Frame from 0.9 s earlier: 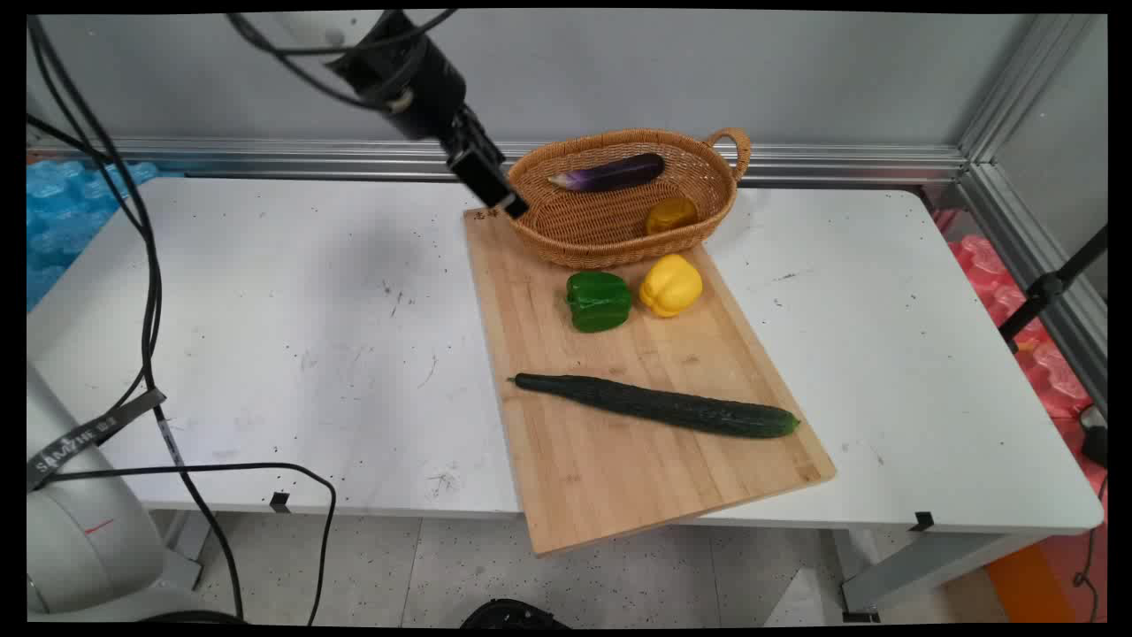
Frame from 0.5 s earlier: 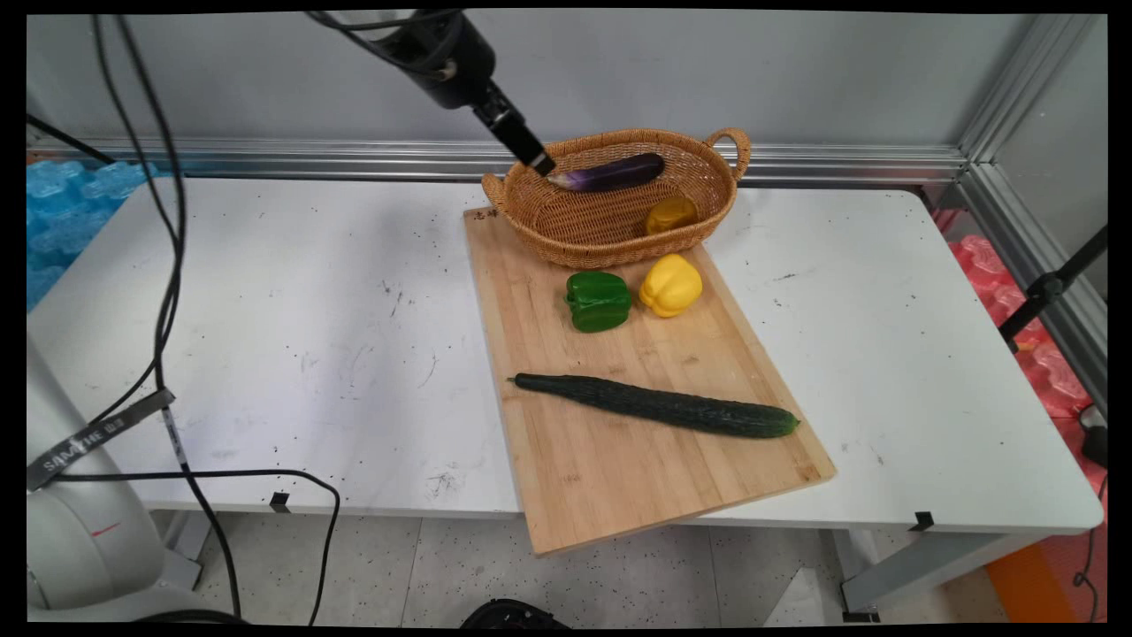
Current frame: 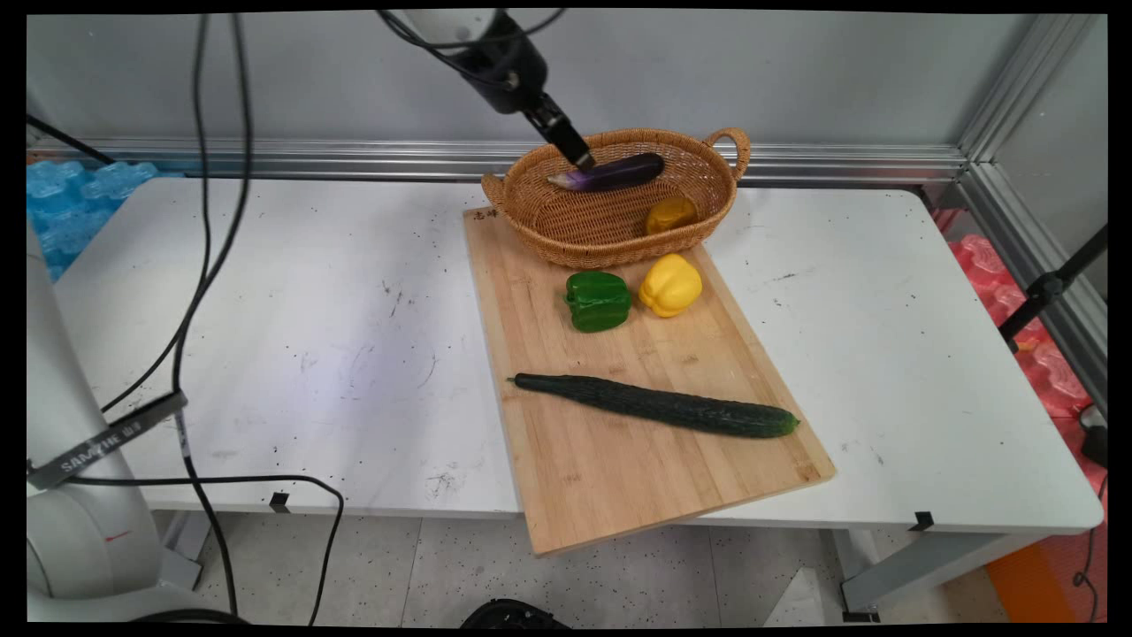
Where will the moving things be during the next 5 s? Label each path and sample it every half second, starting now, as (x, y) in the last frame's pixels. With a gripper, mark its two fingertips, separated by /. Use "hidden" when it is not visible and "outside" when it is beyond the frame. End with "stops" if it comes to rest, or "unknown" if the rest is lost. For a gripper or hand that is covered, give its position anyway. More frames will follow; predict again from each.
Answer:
brown potato: (670, 218) (670, 218) (670, 218) (670, 218) (668, 216) (665, 213) (658, 187) (638, 172) (629, 191) (636, 235) (642, 279)
robot gripper: (589, 168)/(578, 161) (635, 188)/(627, 178) (659, 206)/(648, 192) (682, 225)/(668, 206) (680, 224)/(671, 207) (676, 223)/(668, 206) (669, 199)/(662, 183) (650, 186)/(642, 170) (644, 205)/(636, 188) (654, 248)/(645, 228) (664, 291)/(654, 269)

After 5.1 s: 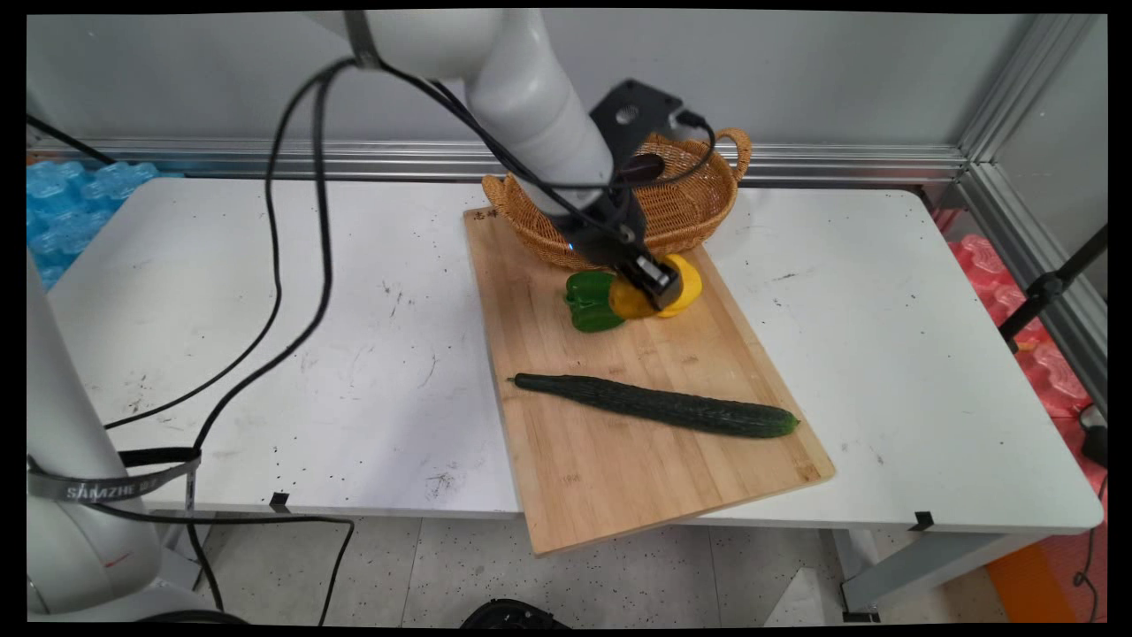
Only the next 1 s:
brown potato: (644, 290) (650, 319) (656, 349)
robot gripper: (667, 303)/(656, 280) (674, 331)/(663, 309) (681, 359)/(670, 338)

